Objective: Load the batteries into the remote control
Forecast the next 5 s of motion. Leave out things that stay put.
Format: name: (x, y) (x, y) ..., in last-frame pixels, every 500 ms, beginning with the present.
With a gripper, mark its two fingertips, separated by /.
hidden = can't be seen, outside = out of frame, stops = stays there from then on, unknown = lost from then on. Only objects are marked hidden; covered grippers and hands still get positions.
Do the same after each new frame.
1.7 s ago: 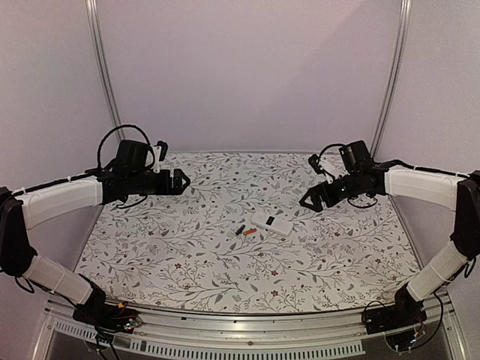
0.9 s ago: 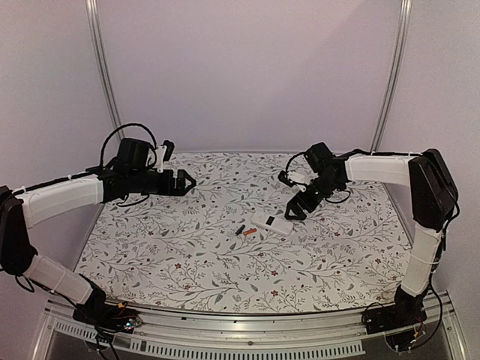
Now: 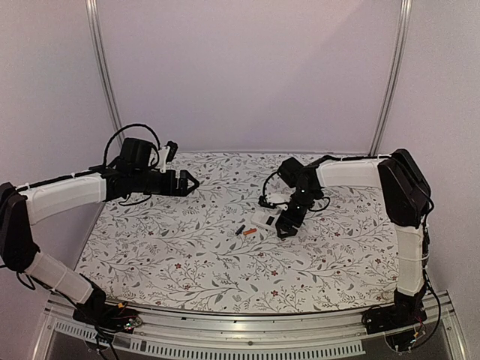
white remote control: (271, 223) (266, 211) (258, 206) (251, 224) (253, 225) (255, 219) (247, 183) (247, 171) (247, 166) (249, 164) (252, 163)
white battery cover: (257, 218) (250, 205) (240, 200) (230, 221) (231, 225) (233, 219) (226, 189) (226, 180) (225, 176) (227, 174) (229, 172)
robot's left gripper: (177, 184)/(199, 185) (179, 182)/(200, 181) (196, 186)/(210, 182) (224, 216)/(233, 213) (231, 222)/(234, 221) (234, 215)/(235, 214) (225, 185)/(226, 184) (224, 176)/(224, 176) (223, 171)/(223, 171) (227, 172)/(227, 171) (229, 169)/(229, 168)
robot's right gripper: (280, 236)/(288, 219) (282, 234)/(287, 222) (271, 218)/(274, 200) (268, 237)/(267, 217) (269, 233)/(268, 213) (273, 226)/(275, 186) (293, 162)/(317, 138) (270, 154)/(283, 152) (258, 154)/(261, 158) (258, 156)/(258, 157) (261, 152)/(261, 154)

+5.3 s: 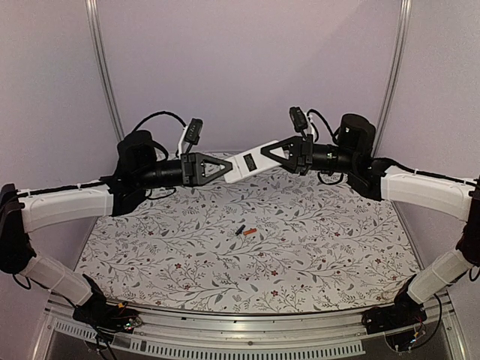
white remote control: (253, 161) (256, 163) (259, 162) (269, 171) (289, 183) (290, 197) (291, 205) (290, 214) (283, 212) (280, 203) (278, 184)
white battery cover: (231, 170) (232, 172) (230, 173) (227, 179) (214, 199) (208, 225) stops
robot's left gripper: (230, 167)/(231, 166) (229, 170)/(231, 169) (229, 169)/(230, 169) (229, 171)/(229, 170) (214, 198)/(214, 198) (209, 222)/(209, 222) (194, 223)/(205, 216) (221, 196)/(231, 197) (255, 220)/(258, 226) (256, 218)/(260, 222) (262, 196)/(262, 198)
robot's right gripper: (262, 151)/(262, 153) (266, 153)/(266, 155) (269, 152)/(269, 154) (277, 162)/(278, 164) (296, 175)/(298, 176) (295, 188)/(297, 189) (296, 194)/(297, 195) (296, 204)/(296, 205) (287, 208)/(287, 207) (285, 199)/(285, 199) (286, 173)/(286, 173)

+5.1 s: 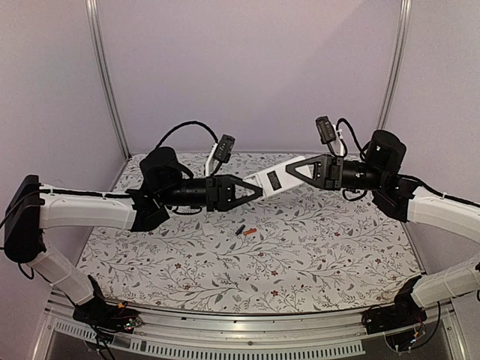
white remote control: (278, 178) (276, 170) (274, 171) (273, 194) (272, 217) (274, 227) (275, 225) (303, 211) (317, 212) (323, 210) (323, 210)
robot's left gripper: (262, 190)/(262, 192) (261, 182)/(261, 182) (261, 173)/(261, 174) (259, 190)/(259, 191) (258, 213)/(257, 214) (264, 222)/(263, 224) (261, 210)/(262, 216) (224, 190)/(234, 194) (250, 217)/(256, 222) (251, 222)/(255, 227) (252, 227)/(255, 232)
robot's right gripper: (287, 168)/(287, 168) (287, 159)/(286, 159) (285, 161)/(284, 161) (293, 190)/(291, 188) (295, 222)/(294, 217) (284, 237)/(283, 234) (284, 234)/(284, 233) (312, 218)/(314, 217) (322, 219)/(324, 219) (326, 217)/(328, 217) (327, 217)/(329, 217)

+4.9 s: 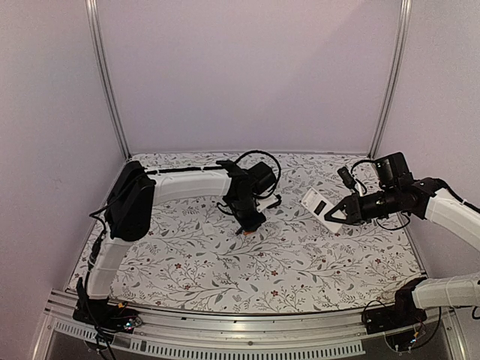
white remote control: (323, 210) (323, 210) (323, 210) (307, 214) (293, 217) (279, 219) (271, 220) stops
orange battery: (250, 232) (250, 232) (260, 244) (250, 206) (249, 195) (253, 199) (255, 202) stops
robot's left gripper: (251, 226)/(255, 231) (251, 232)/(253, 235) (262, 242)/(264, 244) (249, 193)/(250, 194) (253, 196)/(254, 198) (258, 200)/(259, 202) (257, 199)/(258, 200) (256, 202)/(258, 204) (255, 203)/(257, 206) (251, 201)/(258, 209) (237, 183)/(259, 201)
robot's right gripper: (327, 217)/(329, 217) (327, 217)/(329, 217) (326, 217)/(328, 217) (318, 216)/(319, 216) (289, 234)/(290, 235) (279, 229)/(280, 231) (276, 227)/(278, 229) stops

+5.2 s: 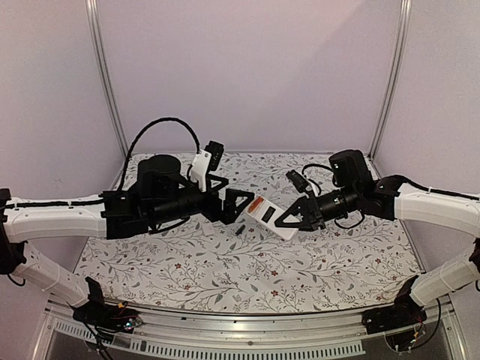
white remote control: (271, 218) (270, 219) (270, 220) (269, 219) (268, 213) (267, 207) stops
orange battery: (255, 205) (254, 206) (253, 207) (251, 207) (251, 200) (251, 192) stops
robot's left gripper: (227, 182)/(253, 195) (235, 199)/(255, 209) (241, 198)/(257, 205) (239, 197)/(258, 204) (220, 196)/(242, 194) (226, 200)/(244, 184) (236, 197)/(251, 179) (243, 196)/(253, 179) (247, 193)/(254, 179) stops
robot's right gripper: (277, 224)/(278, 225) (276, 226)/(278, 228) (275, 227)/(277, 228) (275, 226)/(277, 228) (273, 219)/(275, 220) (272, 213)/(273, 214) stops

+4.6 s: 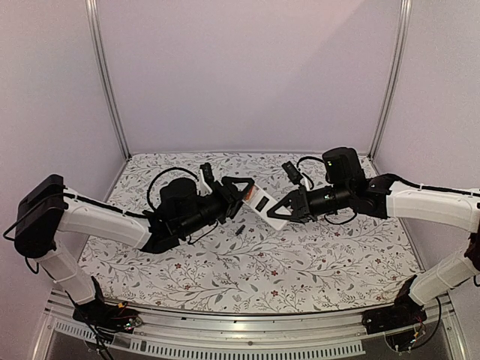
white remote control: (265, 206) (266, 206) (266, 204) (268, 211) (272, 219) (274, 224) (274, 225) (273, 224) (273, 224) (276, 227) (278, 231)
orange battery: (249, 192) (250, 192) (249, 190) (250, 197) (252, 207) (253, 213) (252, 214) (252, 213) (252, 212) (253, 218) (253, 223)
robot's left gripper: (248, 193)/(253, 181) (249, 192)/(253, 183) (249, 190)/(254, 181) (239, 176)/(250, 171) (239, 190)/(250, 198) (244, 209)/(252, 217) (246, 211)/(253, 217) (246, 208)/(254, 215) (243, 207)/(254, 215) (239, 200)/(250, 207) (247, 208)/(253, 214)
robot's right gripper: (269, 214)/(271, 215) (270, 213)/(271, 214) (269, 212)/(271, 213) (273, 219)/(274, 220) (280, 230)/(281, 229) (281, 233)/(282, 233) (281, 233)/(282, 233) (281, 232)/(282, 232) (281, 232)/(282, 232) (286, 238)/(286, 238) (286, 239)/(287, 238)

